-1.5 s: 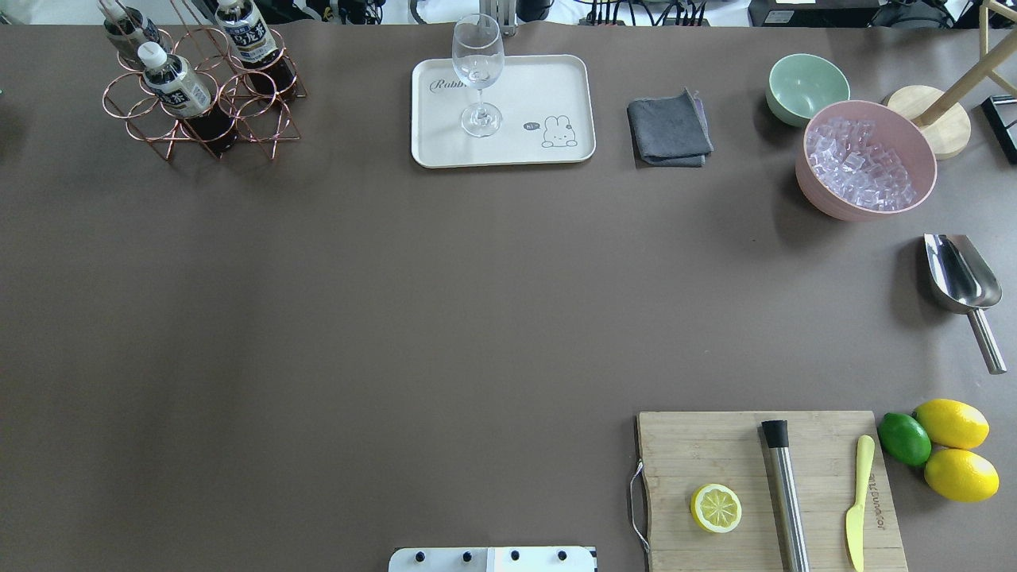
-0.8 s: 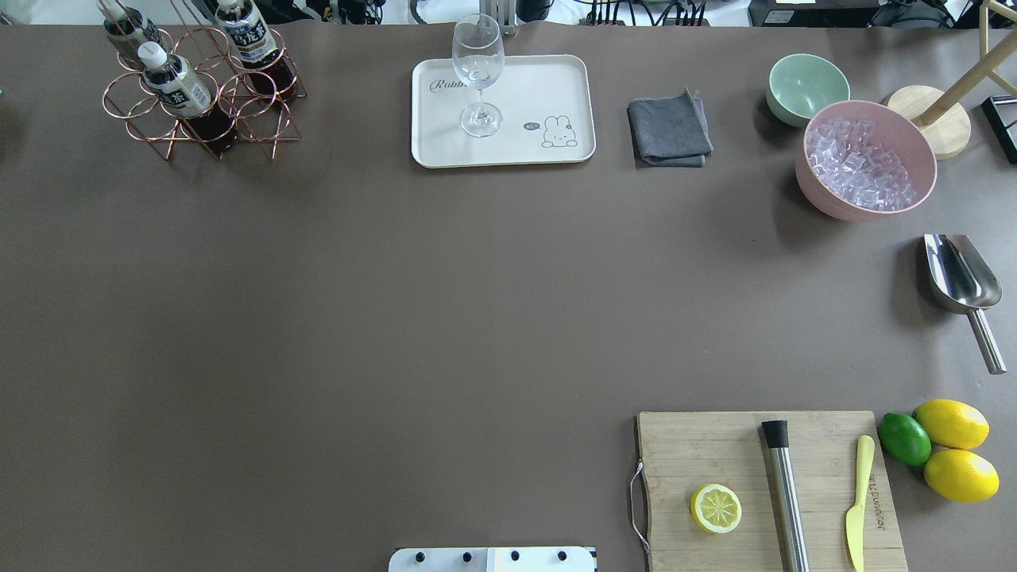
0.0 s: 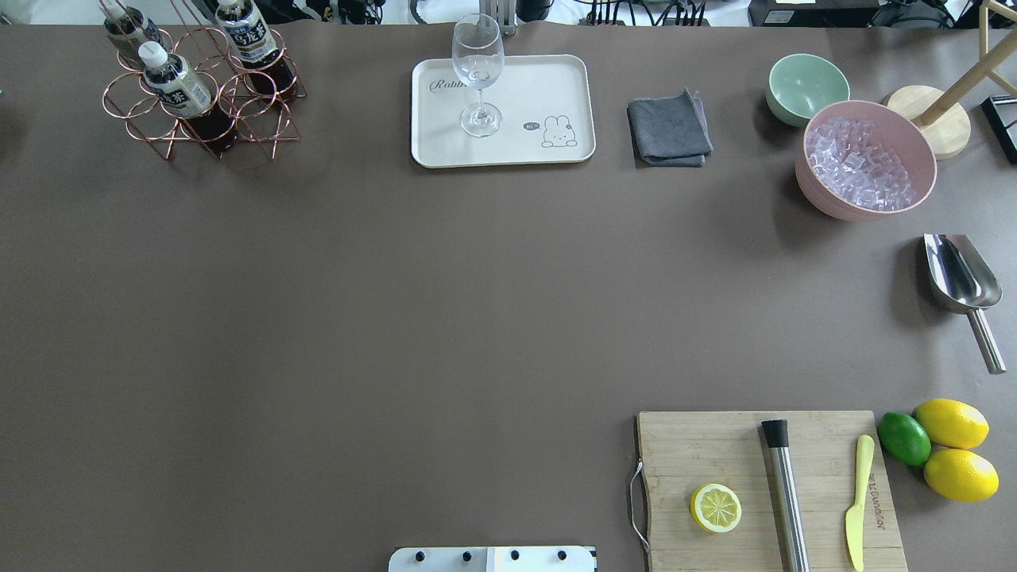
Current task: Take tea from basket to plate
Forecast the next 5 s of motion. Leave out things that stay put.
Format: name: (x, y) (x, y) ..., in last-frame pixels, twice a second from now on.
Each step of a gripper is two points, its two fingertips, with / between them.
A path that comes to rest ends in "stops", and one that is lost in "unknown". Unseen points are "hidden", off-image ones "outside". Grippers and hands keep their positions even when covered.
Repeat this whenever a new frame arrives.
copper wire basket: (202, 89) (202, 89) (202, 89) (202, 89) (202, 89) (181, 82) (157, 83) (132, 164) (162, 219) (259, 240) (364, 312)
tea bottle with white cap: (256, 46) (256, 46) (256, 46) (256, 46) (256, 46) (242, 38) (226, 38) (197, 97) (202, 149) (305, 173) (424, 255)
tea bottle with white cap: (189, 100) (189, 100) (189, 100) (189, 100) (189, 100) (168, 88) (143, 86) (112, 162) (153, 235) (254, 259) (359, 333)
tea bottle with white cap: (143, 49) (143, 49) (143, 49) (143, 49) (143, 49) (117, 39) (87, 37) (47, 112) (64, 203) (168, 218) (287, 282)
robot's left gripper: outside/(11, 3) outside outside outside/(149, 3) outside outside outside outside/(44, 10) (61, 95)/(66, 112) (170, 133)/(175, 150) (310, 183)/(312, 201)

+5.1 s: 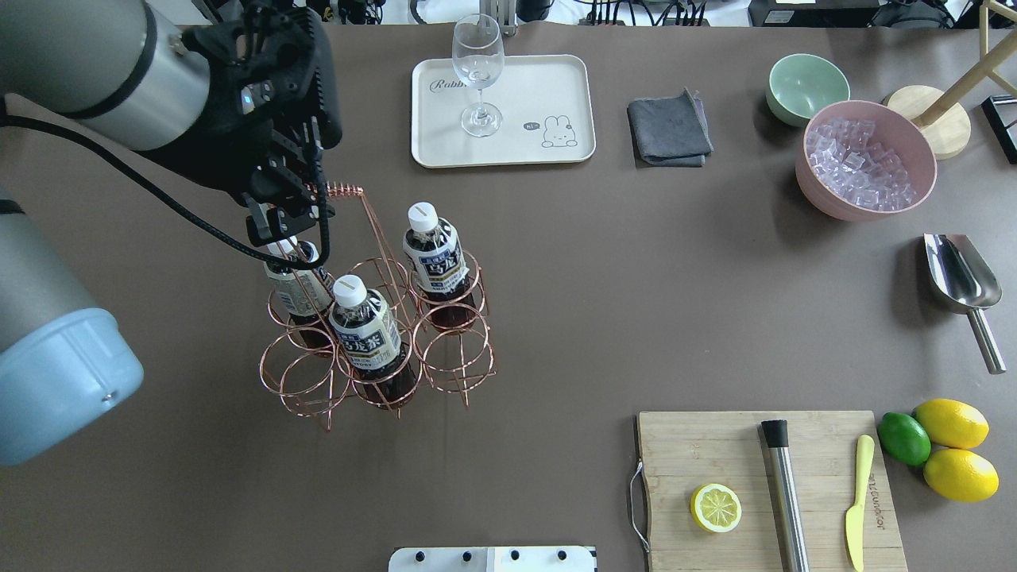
copper wire basket: (378, 323) (441, 299) (470, 347) (491, 303) stops
tea bottle with white cap: (440, 267) (501, 245) (536, 296) (550, 251) (548, 248) (548, 246) (547, 246) (547, 247) (547, 247) (544, 234) (528, 166)
tea bottle with white cap: (373, 343) (438, 321) (468, 364) (488, 324) stops
tea bottle with white cap: (303, 291) (382, 270) (401, 302) (418, 263) stops
robot's left gripper: (325, 187)/(327, 206) (404, 223)/(405, 243) (461, 230)/(462, 250) stops
robot's right gripper: outside (904, 165)/(970, 177) (777, 164)/(843, 189) (658, 189)/(723, 218) (586, 209)/(653, 239) (545, 209)/(607, 239) (534, 202)/(593, 231) (526, 214)/(579, 238) (537, 226)/(561, 237) (533, 219)/(558, 231) (518, 153)/(545, 167)

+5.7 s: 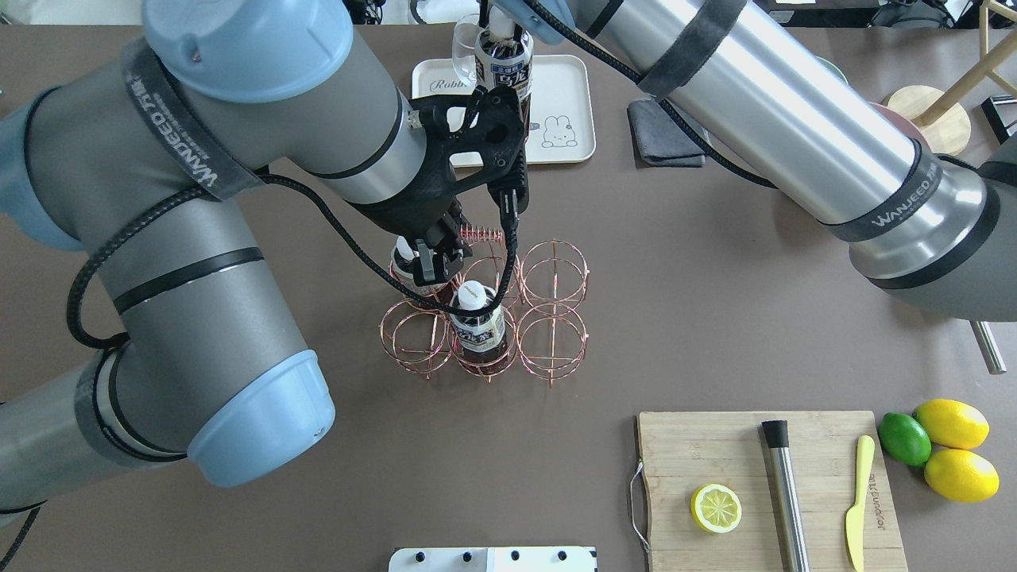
copper wire basket: (485, 308) (480, 284) (432, 261) (269, 205) (129, 158) (60, 141) (21, 120) (25, 93) (52, 72) (87, 56) (107, 59)
tea bottle with white cap: (505, 67) (519, 73) (540, 76) (554, 79) stops
tea bottle with white cap: (478, 327) (473, 308) (422, 287) (253, 227) (109, 182) (43, 176) (4, 157) (6, 122) (28, 91) (66, 65) (87, 66)
tea bottle with white cap: (418, 268) (414, 260) (353, 242) (174, 174) hidden hidden hidden hidden hidden (19, 19) (29, 26)
robot's left gripper: (467, 230)/(468, 249) (454, 205)/(455, 224) (393, 170)/(394, 190) (222, 90)/(224, 112) outside outside outside outside outside outside outside
robot's right gripper: (492, 41)/(519, 51) (509, 35)/(534, 43) (535, 40)/(558, 46) (554, 46)/(576, 51) (554, 53)/(576, 57) (542, 48)/(581, 54) (547, 31)/(612, 42) (680, 98)/(753, 102) (907, 183)/(982, 175) outside outside

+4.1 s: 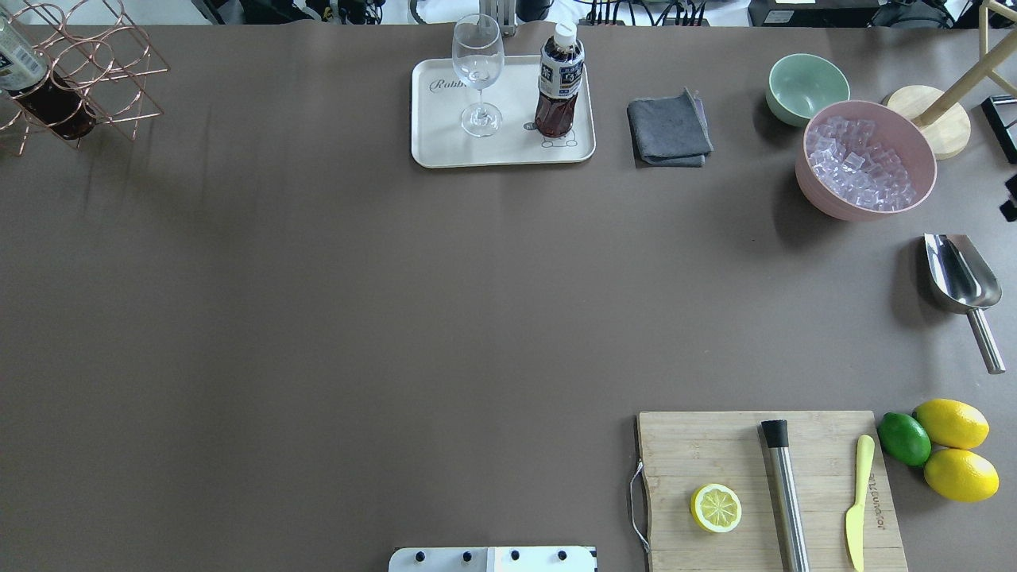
copper wire basket: (60, 67) (96, 52) (111, 62) (133, 69) (150, 71) stops
tea bottle with white cap: (35, 83) (77, 59) (91, 69) (108, 74) (127, 73) (137, 73) stops
tea bottle with white cap: hidden (19, 19) (32, 29) (54, 32) (79, 33) (92, 33) stops
robot's right gripper: (967, 205)/outside outside outside outside outside outside stops

